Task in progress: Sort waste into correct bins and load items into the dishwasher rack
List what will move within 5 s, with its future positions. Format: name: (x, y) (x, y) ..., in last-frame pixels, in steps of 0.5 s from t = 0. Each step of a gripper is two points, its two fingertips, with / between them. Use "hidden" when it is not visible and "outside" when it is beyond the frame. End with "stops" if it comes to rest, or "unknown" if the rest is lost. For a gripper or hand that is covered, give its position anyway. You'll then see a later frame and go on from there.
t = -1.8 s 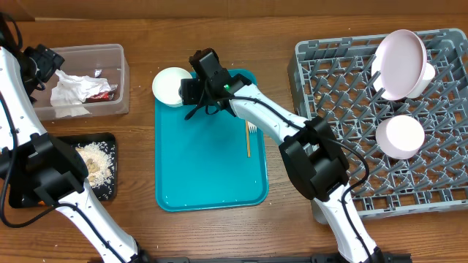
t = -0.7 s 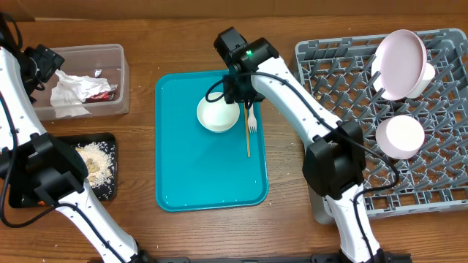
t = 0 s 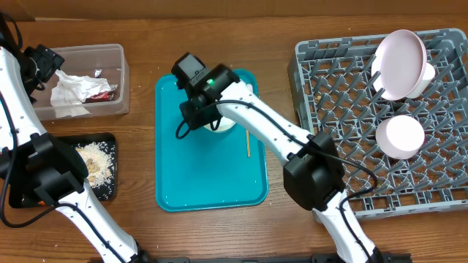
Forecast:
white bowl: (218, 113) (227, 106) (236, 99) (405, 61) (453, 81) (451, 92) (447, 100) (446, 100) (441, 94) (450, 102) (454, 116)
robot's right gripper: (192, 124)/(203, 119) (201, 128)/(207, 125) (214, 106)/(215, 106) (405, 36)/(405, 36) outside (459, 92)/(459, 92) (459, 97)/(459, 97) (453, 87)/(453, 87) (443, 87)/(443, 87) (463, 98)/(461, 103) (467, 106)/(467, 121)

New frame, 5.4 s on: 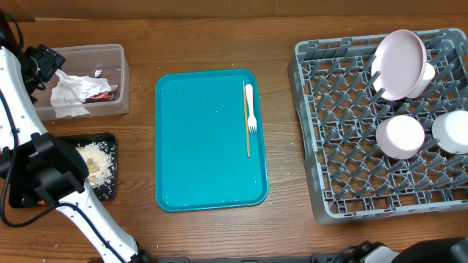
robot's right gripper: outside (389, 71)/(413, 93) (236, 92)/(265, 89) (236, 131)/(257, 131) (234, 143)/(251, 144) (241, 144)/(249, 145) (247, 143)/(247, 143) (244, 110)/(259, 110) (236, 127)/(251, 127) (234, 119)/(248, 119) (237, 122)/(249, 122)

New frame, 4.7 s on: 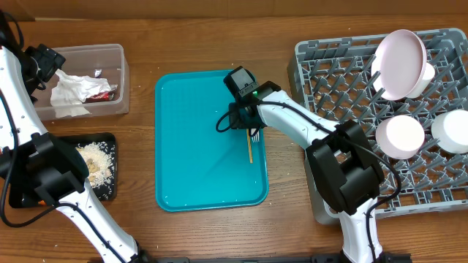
wooden chopstick: (247, 126) (246, 126) (239, 128) (241, 127) (314, 80) (322, 85) (311, 99) hidden (311, 99) stops
white plastic fork: (252, 117) (252, 117) (252, 117) (252, 117) (252, 117) (252, 117) (252, 117) (252, 117) (252, 117) (248, 119) (238, 124)
robot's right gripper: (236, 122)/(250, 122) (238, 125)/(247, 124) (239, 128)/(239, 128) (240, 129)/(240, 129) (327, 66)/(327, 66) (316, 85)/(319, 85) (301, 83)/(329, 84) (234, 105)/(263, 101) (232, 125)/(256, 121) (231, 123)/(254, 119) (234, 128)/(238, 127)

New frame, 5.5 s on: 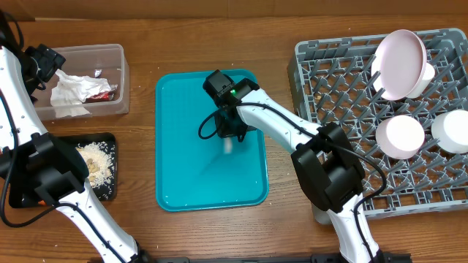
white plastic fork: (230, 129) (221, 132) (215, 134) (215, 133) (219, 133) (225, 136) (228, 138) (229, 139) (227, 140) (243, 118) (268, 106)
robot's right gripper: (233, 132)/(233, 132) (215, 131)/(234, 128) (207, 135)/(229, 132) (203, 146)/(224, 141) (223, 133)/(231, 133) (225, 138)/(227, 138) (234, 136)/(234, 136) (227, 139)/(248, 137) (220, 157)/(228, 155) (259, 116)/(266, 116) (309, 83)/(326, 85)

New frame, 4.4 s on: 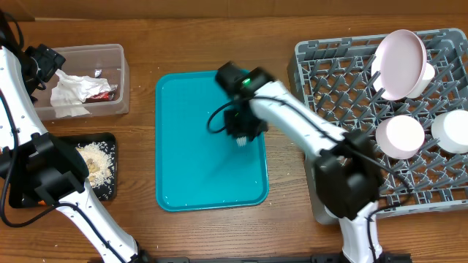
white plastic fork: (238, 120) (263, 108) (287, 97) (287, 97) (287, 97) (287, 97) (285, 98) (279, 100) (278, 103) (278, 107) (280, 112)
robot's right gripper: (238, 136)/(245, 135) (323, 85)/(332, 86) (262, 91)/(286, 87) (268, 97)/(291, 94) (263, 98)/(287, 97) (267, 96)/(291, 93) (262, 97)/(287, 97) (263, 101)/(284, 100) (271, 105)/(282, 104) (277, 111)/(280, 110) (279, 112)/(281, 112)

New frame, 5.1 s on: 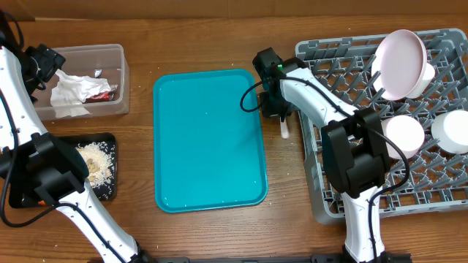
white plastic fork: (282, 113) (285, 113) (289, 113) (290, 114) (285, 118) (283, 117) (296, 89) (327, 63) (321, 91) (313, 109) (313, 110)
robot's right gripper: (280, 113)/(281, 113) (276, 99)/(288, 97) (278, 109)/(296, 106) (279, 112)/(294, 110) (284, 115)/(286, 115) (282, 114)/(283, 114) (281, 96)/(281, 96) (341, 54)/(342, 54) (308, 70)/(336, 71) (290, 89)/(318, 89) (300, 105)/(310, 105)

